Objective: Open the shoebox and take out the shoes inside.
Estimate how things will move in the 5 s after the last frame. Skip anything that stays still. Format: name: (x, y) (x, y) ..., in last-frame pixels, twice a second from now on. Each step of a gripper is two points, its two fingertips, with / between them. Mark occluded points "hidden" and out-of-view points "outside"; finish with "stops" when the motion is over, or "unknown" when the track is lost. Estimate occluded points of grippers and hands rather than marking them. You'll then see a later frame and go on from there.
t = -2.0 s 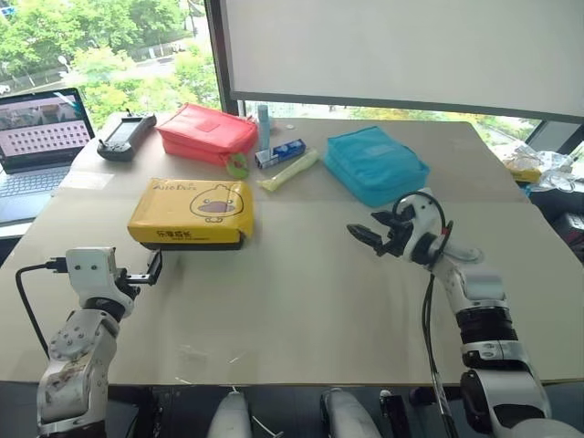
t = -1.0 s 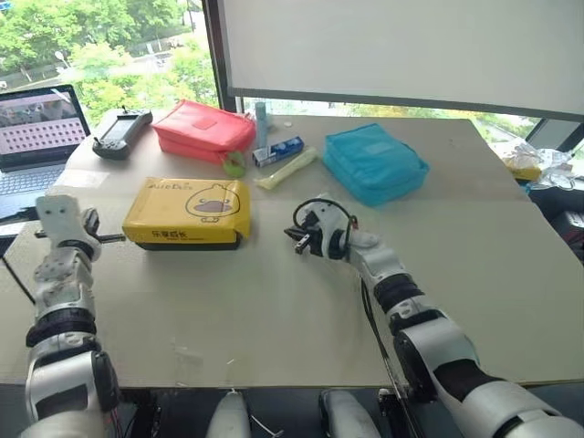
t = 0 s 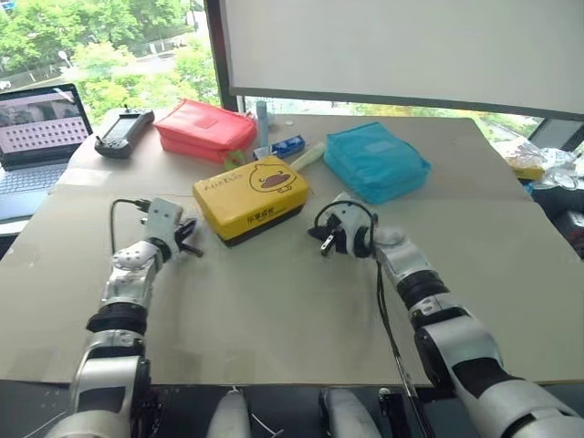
yellow shoebox: (251, 199) (245, 200) (253, 192) (253, 192) (262, 191) (276, 190) (298, 196) (299, 202) (302, 231) (338, 263) (337, 266)
pale yellow toothbrush case: (297, 163) (294, 162) (294, 160) (294, 160) (300, 159) (309, 157) (299, 158) stops
left gripper: (193, 218)/(196, 221) (166, 216)/(169, 218) (222, 226)/(224, 229) (194, 221)/(196, 224) (182, 199)/(184, 201) (227, 195)/(229, 198) (252, 222)/(252, 226) (257, 205)/(259, 208) (260, 259)/(261, 263) (291, 292)/(292, 296) (234, 225)/(236, 230)
right gripper: (308, 232)/(310, 229) (297, 199)/(300, 196) (282, 204)/(285, 202) (280, 216)/(282, 213) (319, 209)/(321, 206) (363, 203)/(366, 200) (362, 202)/(365, 199) (333, 208)/(336, 205) (338, 243)/(340, 239) (384, 281)/(384, 277) (374, 265)/(374, 261)

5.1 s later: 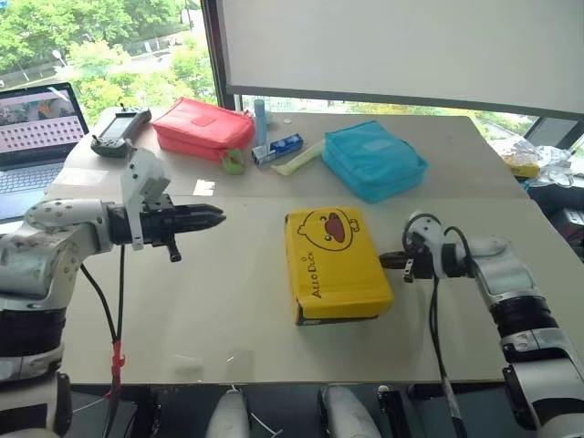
yellow shoebox: (337, 266) (321, 251) (306, 256) (288, 269) (285, 271) (285, 271) (285, 271) (283, 278) (281, 287) (283, 285) (276, 285)
pink shoe: hidden (334, 266) (334, 266) (334, 266) (334, 266) (334, 266) (334, 266) (335, 262) (346, 251) (395, 228) (423, 232)
left gripper: (223, 212)/(225, 217) (189, 216)/(203, 247) (180, 212)/(196, 252) (185, 215)/(199, 259) (195, 218)/(207, 262) (197, 219)/(210, 262) (198, 217)/(212, 260) (201, 217)/(215, 260) (205, 215)/(219, 258) (210, 211)/(222, 252) (216, 206)/(228, 247)
right gripper: (372, 262)/(372, 258) (339, 218)/(339, 213) (314, 220)/(314, 208) (322, 243)/(321, 219) (312, 231)/(315, 211) (308, 219)/(313, 210) (315, 232)/(318, 224) (315, 233)/(319, 226) (326, 222)/(329, 216) (386, 200)/(387, 195) (408, 203)/(408, 199)

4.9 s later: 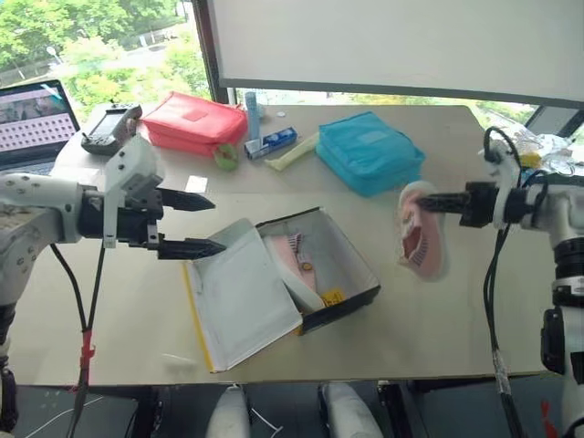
yellow shoebox: (277, 285) (270, 285) (263, 285) (257, 296) (257, 296) (257, 296) (257, 296) (258, 291) (260, 273) stops
pink shoe: (422, 231) (423, 238) (423, 245) (437, 252) (437, 252) (438, 252) (440, 250) (441, 250) (441, 251) (444, 256) (447, 255)
pink shoe: (293, 271) (286, 269) (278, 267) (273, 277) (273, 277) (273, 277) (273, 277) (277, 262) (306, 214) (409, 167) (401, 243)
pale yellow toothbrush case: (293, 152) (284, 153) (275, 154) (289, 152) stops
left gripper: (215, 206)/(227, 247) (219, 207)/(230, 248) (222, 207)/(233, 248) (217, 210)/(230, 250) (209, 213)/(225, 253) (210, 215)/(225, 254) (205, 215)/(221, 254) (205, 215)/(221, 254) (212, 211)/(227, 251) (227, 208)/(241, 247) (235, 214)/(249, 252)
right gripper: (416, 203)/(416, 200) (375, 200)/(377, 196) (335, 196)/(338, 192) (287, 223)/(291, 216) (285, 182)/(293, 171) (255, 235)/(263, 225) (239, 253)/(245, 245) (248, 233)/(251, 228) (287, 178)/(289, 174) (388, 134)/(391, 130) (373, 216)/(377, 212)

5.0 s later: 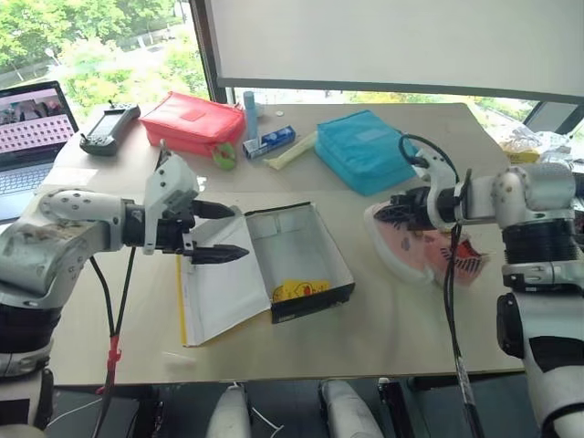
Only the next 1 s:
left gripper: (235, 214)/(249, 252) (224, 217)/(241, 255) (144, 198)/(184, 208)
right gripper: (373, 216)/(377, 212) (369, 203)/(373, 199) (474, 211)/(528, 185)

